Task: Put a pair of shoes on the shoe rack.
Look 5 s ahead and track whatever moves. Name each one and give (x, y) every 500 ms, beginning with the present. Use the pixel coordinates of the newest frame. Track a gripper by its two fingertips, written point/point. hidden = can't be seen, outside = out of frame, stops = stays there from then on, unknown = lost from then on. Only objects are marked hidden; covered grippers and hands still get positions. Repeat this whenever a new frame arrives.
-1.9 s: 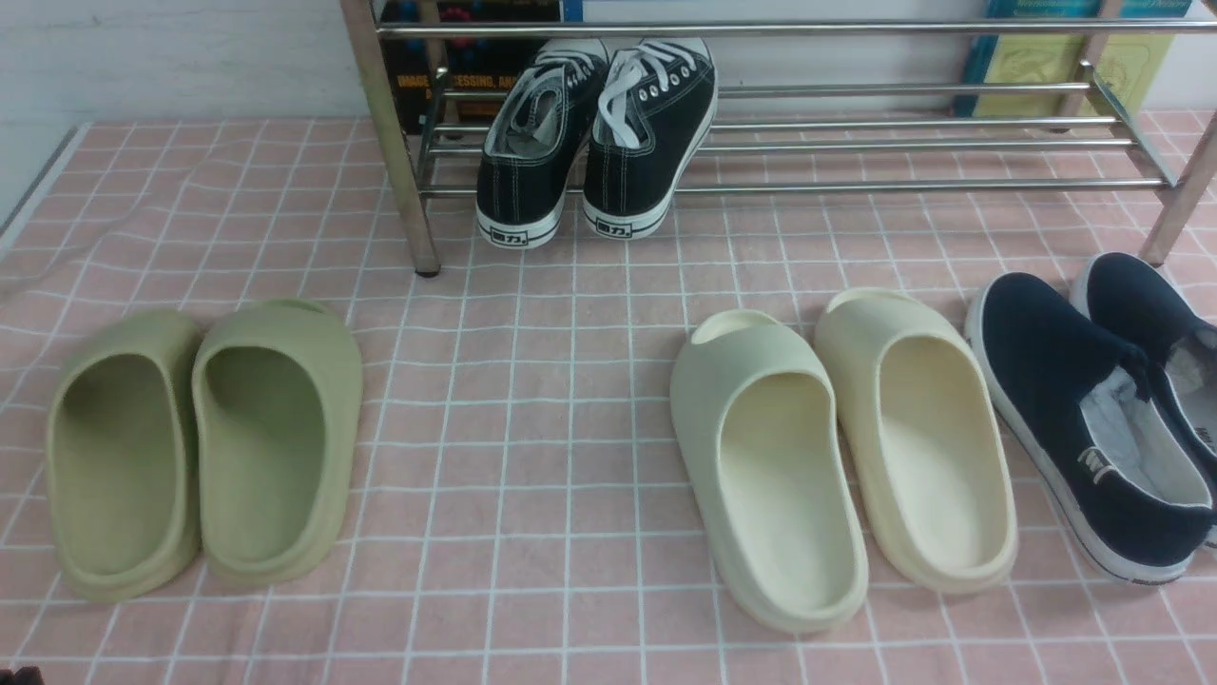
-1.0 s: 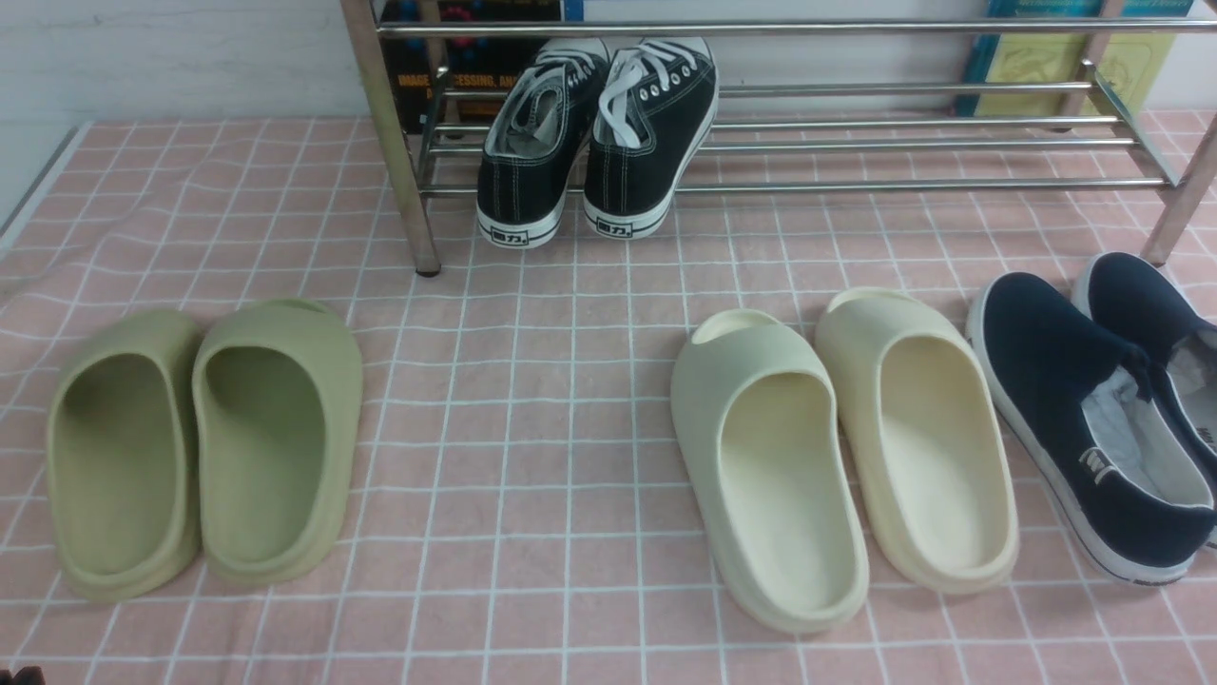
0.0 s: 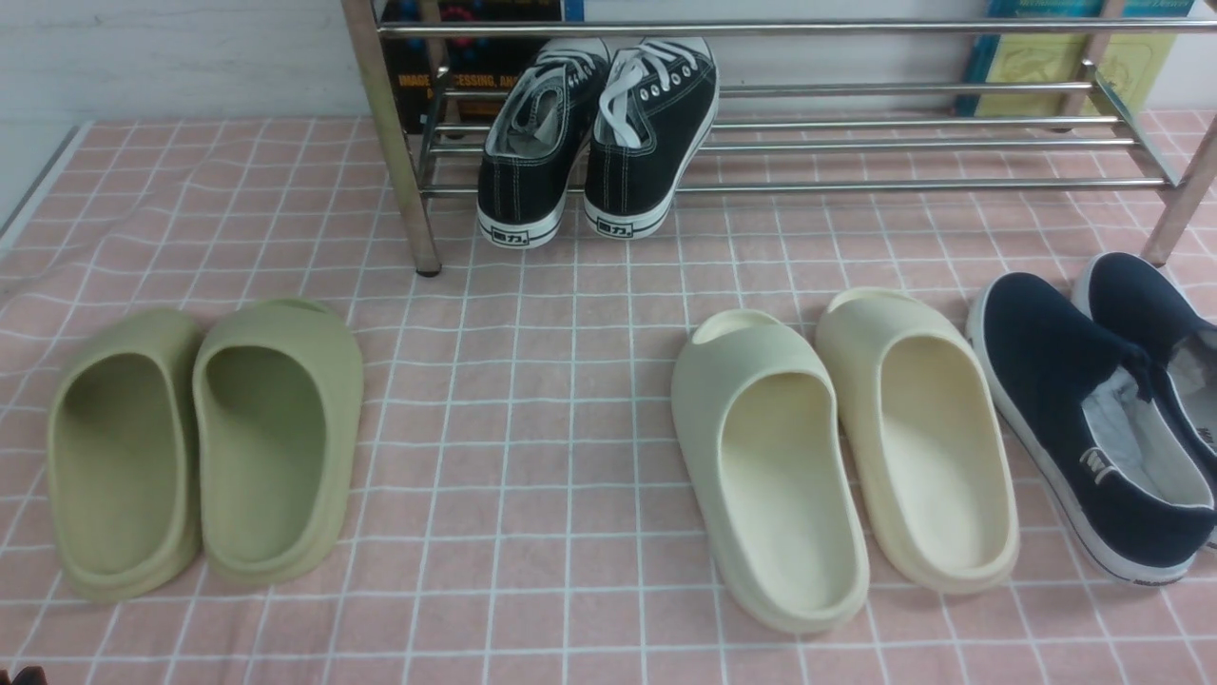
navy canvas shoe: (1092, 424) (1092, 424) (1092, 424) (1092, 424) (1092, 424) (1087, 389) (1052, 234) (976, 165) (948, 150) (932, 141) (932, 141)
robot's right gripper: outside outside outside outside (1094, 483)/(1169, 455) (1103, 488)/(1110, 485) (1043, 281)/(1050, 280) (959, 195)/(964, 194) (922, 169)/(931, 166) (939, 89)/(1008, 74) (1138, 344)/(1210, 329)

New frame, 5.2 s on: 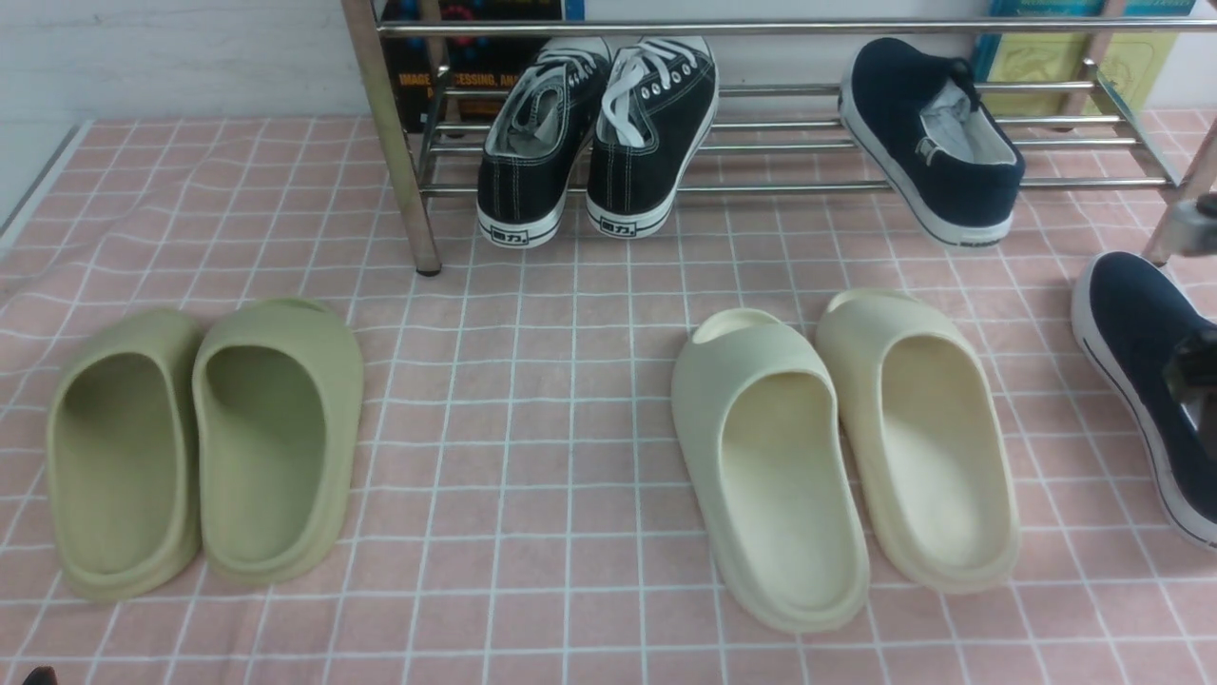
navy canvas shoe: (1183, 396) (1183, 396) (1162, 238) (1112, 162) (1053, 118) (1042, 129) stops
robot's right gripper: (1201, 439)/outside (1159, 476)/(1193, 473) (1165, 323)/(1170, 322) (1096, 226)/(1100, 225) (1034, 163)/(1039, 162) (1016, 148)/(1068, 139) (1159, 75)/(1168, 74) outside outside outside outside

